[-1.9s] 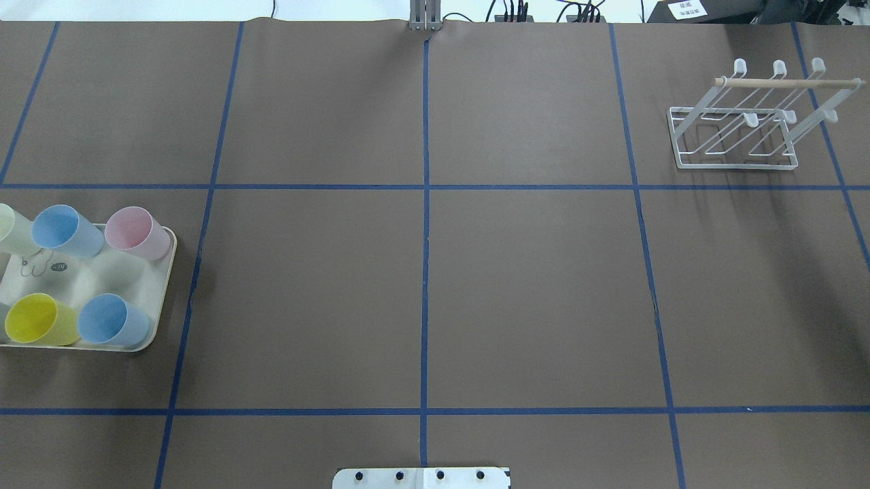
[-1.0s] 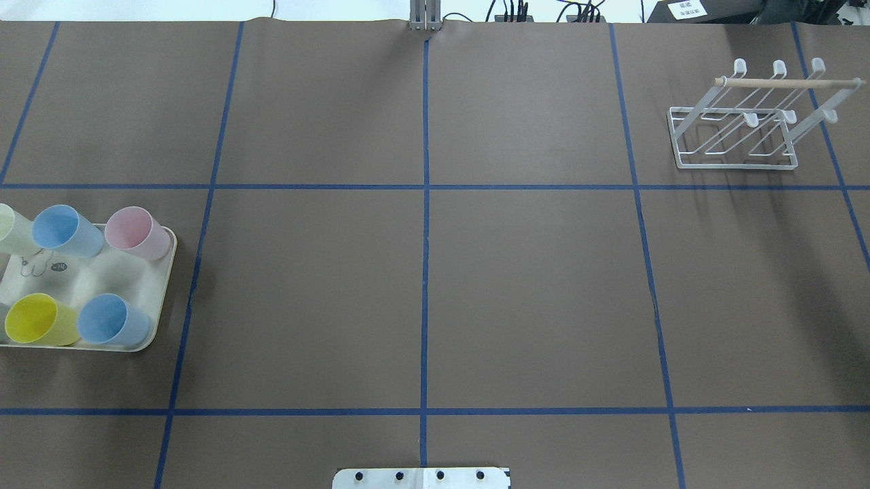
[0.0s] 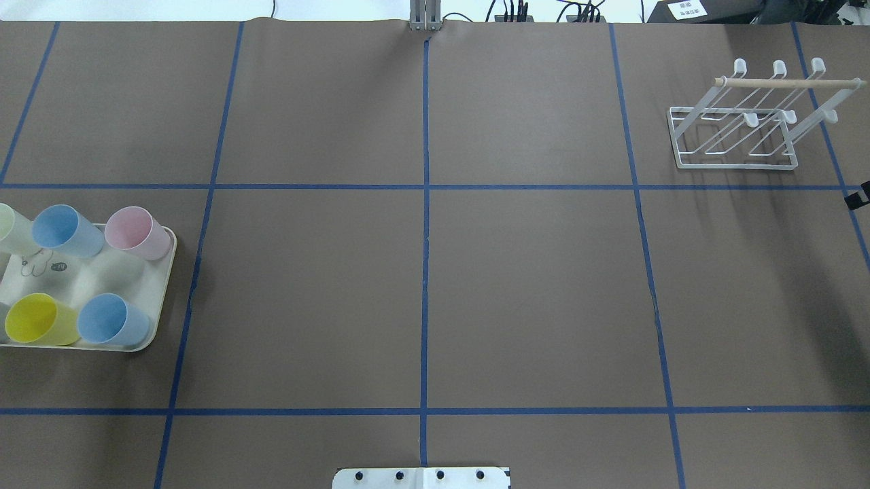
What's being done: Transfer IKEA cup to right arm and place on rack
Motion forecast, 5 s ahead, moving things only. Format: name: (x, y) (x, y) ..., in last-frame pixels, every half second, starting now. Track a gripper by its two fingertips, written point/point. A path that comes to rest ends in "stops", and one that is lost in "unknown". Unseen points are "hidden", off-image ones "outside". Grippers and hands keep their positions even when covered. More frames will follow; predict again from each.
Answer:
pale grey cup: (1, 321) (1, 321) (1, 321) (1, 321) (1, 321) (1, 314) hidden (49, 140) (140, 151) (269, 148) (332, 109)
robot's left gripper: outside outside outside outside outside outside outside outside (120, 171)/(121, 170) (261, 174)/(262, 173) (319, 142)/(319, 140)
robot's right gripper: (850, 205)/outside (835, 215)/outside (830, 218)/(868, 208) (827, 220)/(866, 210) (825, 222)/(864, 212) (822, 221)/(860, 211) (789, 198)/(827, 188) (702, 150)/(745, 151) (579, 131)/(620, 148) (483, 121)/(511, 159) (472, 108)/(484, 159)

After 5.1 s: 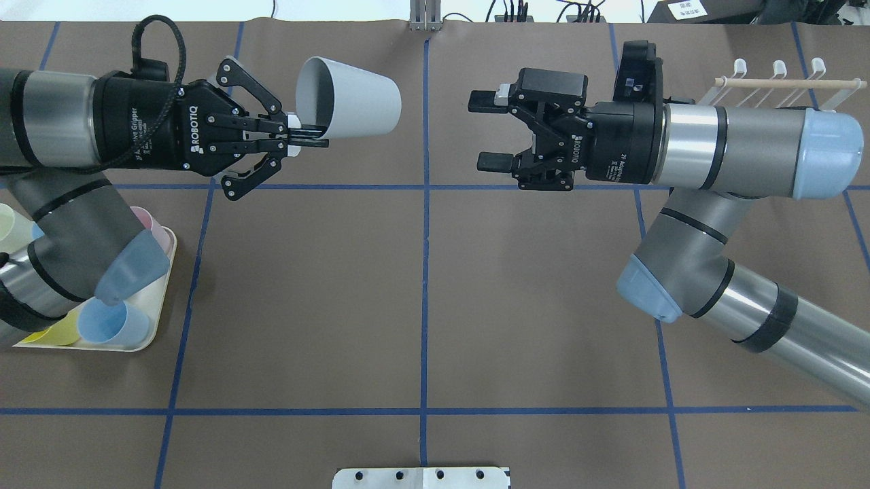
pale grey cup: (348, 99) (367, 108) (375, 122) (380, 135) (384, 146) (393, 152) (397, 153) (405, 141) (451, 114) (569, 75) (686, 59)
robot's left gripper: (329, 139)/(329, 136) (351, 156)/(350, 154) (355, 166)/(354, 163) (361, 186)/(361, 183) (365, 194)/(364, 191) (375, 202)/(375, 199) (379, 197)/(378, 193) (371, 208)/(345, 135) (316, 193)/(274, 105) (312, 189)/(291, 122) (315, 198)/(308, 140)
robot's right gripper: (469, 104)/(478, 159) (428, 78)/(430, 148) (422, 74)/(420, 146) (416, 73)/(414, 146) (410, 82)/(410, 154) (407, 88)/(406, 155) (406, 105)/(404, 152) (412, 95)/(409, 143) (464, 82)/(460, 120) (570, 46)/(575, 72) (684, 25)/(702, 41)

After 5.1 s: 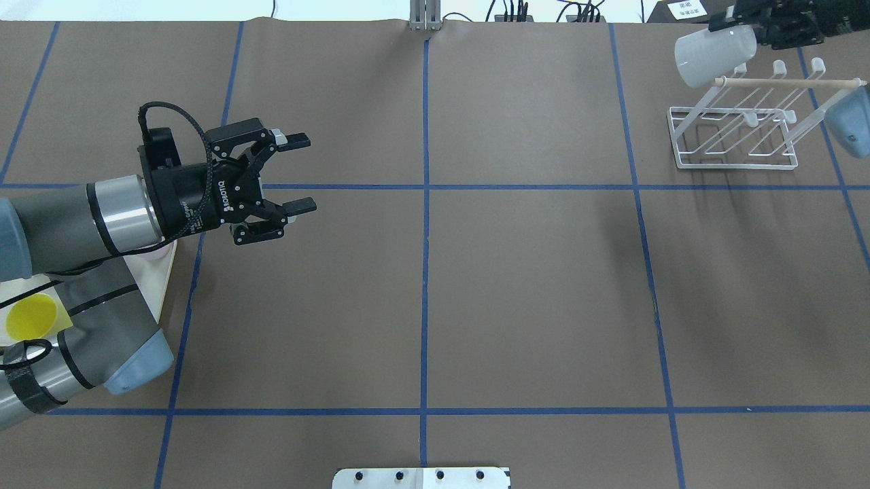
pale grey cup: (715, 54) (745, 65) (764, 76) (786, 114) (787, 126) (776, 121) (769, 124) (762, 127) (744, 132) (736, 134) (737, 136)
robot's left gripper: (316, 200)/(310, 142) (315, 203)/(311, 146) (314, 204)/(310, 148) (313, 206)/(310, 150) (313, 206)/(309, 151) (313, 207)/(309, 152) (314, 207)/(310, 152) (314, 207)/(311, 151) (314, 206)/(311, 151) (269, 209)/(270, 157) (138, 223)/(158, 183)
robot's right gripper: (707, 26)/(727, 41) (741, 34)/(763, 49) (753, 50)/(779, 56) (774, 94)/(805, 90) (770, 115)/(802, 109) (756, 102)/(789, 97) (753, 102)/(785, 96) (744, 111)/(775, 105) (740, 116)/(773, 110) (734, 111)/(781, 103) (701, 110)/(750, 107)

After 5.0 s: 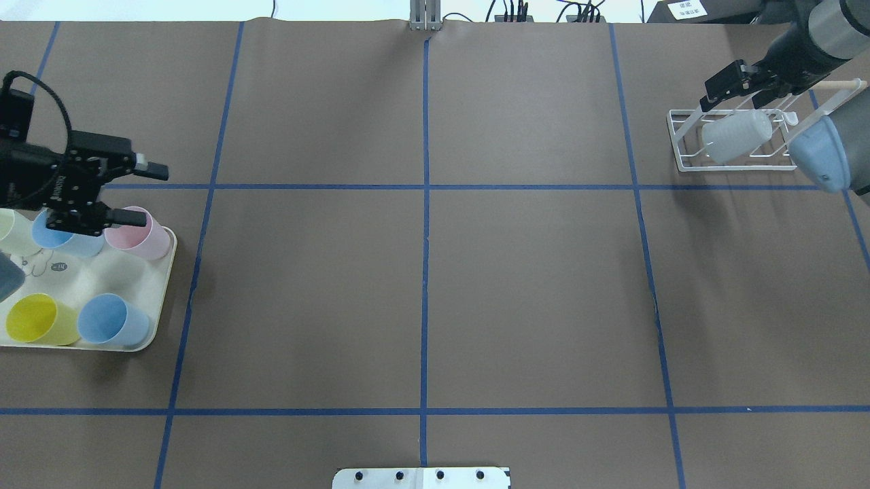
yellow cup: (42, 321) (42, 321) (42, 321) (42, 321) (42, 321) (42, 321) (35, 311) (24, 297) (14, 283) (73, 216) (193, 173)
robot's left gripper: (142, 222)/(162, 181) (45, 272)/(73, 249) (4, 271)/(41, 254) outside/(20, 265) outside/(15, 301) outside/(27, 317) (4, 329)/(38, 327) (11, 320)/(13, 320) outside (48, 224)/(50, 224) (226, 192)/(227, 191)
robot's right gripper: (702, 109)/(751, 106) (681, 120)/(729, 118) (675, 124)/(723, 122) (671, 127)/(719, 125) (667, 130)/(715, 128) (664, 132)/(711, 130) (660, 137)/(707, 135) (659, 139)/(707, 136) (650, 132)/(698, 131) (600, 116)/(649, 124) (546, 97)/(586, 127)

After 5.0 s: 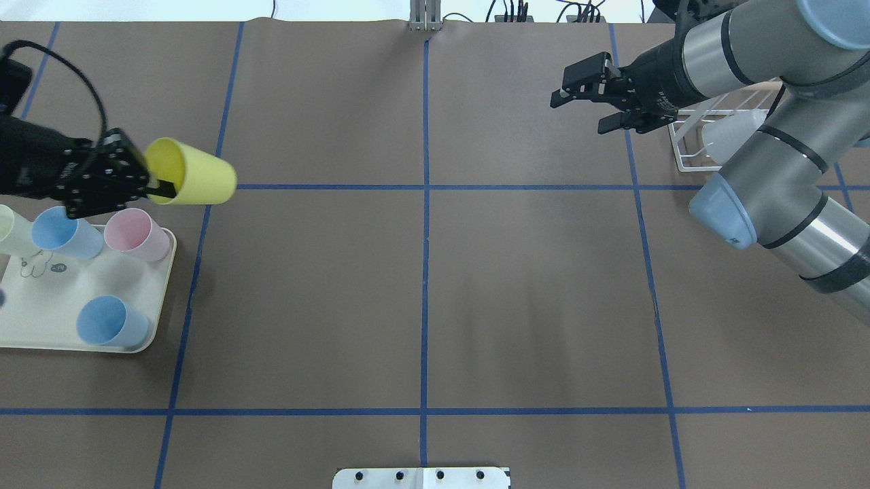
yellow cup: (190, 173) (312, 180) (405, 202) (425, 231) (438, 236) (454, 238) (461, 241) (464, 242) (503, 218) (579, 172) (655, 126)
robot's left gripper: (221, 192)/(222, 191) (359, 221)/(360, 220) (409, 231)/(409, 229) (419, 267)/(418, 264) (439, 267)/(438, 264) (454, 271)/(453, 268) (460, 274)/(460, 271) (461, 275)/(460, 272) (461, 280)/(457, 265) (423, 265)/(402, 193) (347, 212)/(337, 153)
robot's right gripper: (546, 98)/(587, 127) (540, 84)/(566, 128) (546, 116)/(555, 163) (519, 164)/(518, 205) (501, 206)/(494, 244) (500, 213)/(489, 252) (496, 215)/(484, 255) (492, 217)/(482, 254) (487, 222)/(479, 250) (529, 182)/(520, 210) (662, 111)/(664, 132)

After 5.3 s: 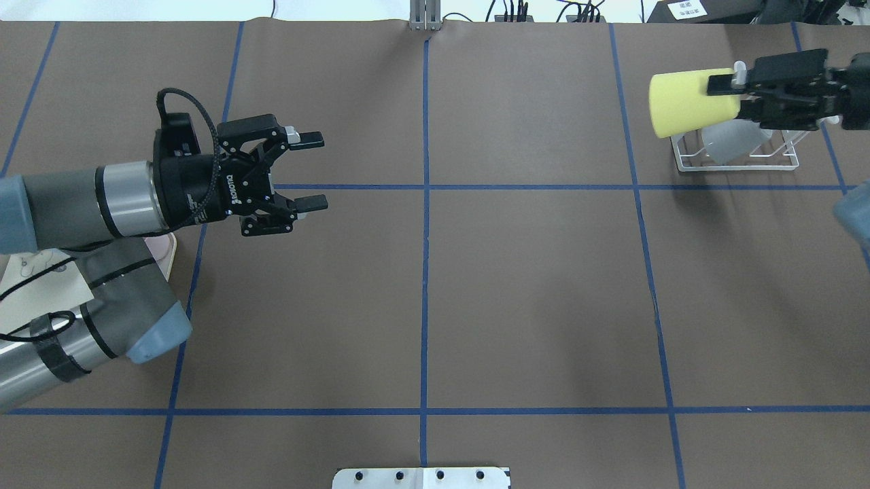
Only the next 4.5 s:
yellow cup: (695, 102) (796, 97) (833, 108) (832, 120) (823, 114) (814, 116) (806, 121) (798, 124) (788, 128) (780, 132)
robot's left gripper: (316, 188)/(316, 133) (272, 153)/(284, 106) (197, 140)/(217, 101) (182, 150)/(204, 114) (182, 151)/(205, 116) (183, 150)/(205, 115) (184, 149)/(207, 113) (185, 148)/(207, 112) (163, 140)/(185, 106) (108, 168)/(135, 145)
robot's right gripper: (736, 83)/(745, 103) (810, 87)/(835, 98) (846, 99)/outside (834, 114)/(866, 117) (821, 105)/(852, 106) (814, 108)/(847, 109) (803, 117)/(836, 117) (789, 119)/(821, 118) (770, 110)/(814, 109) (761, 105)/(805, 104)

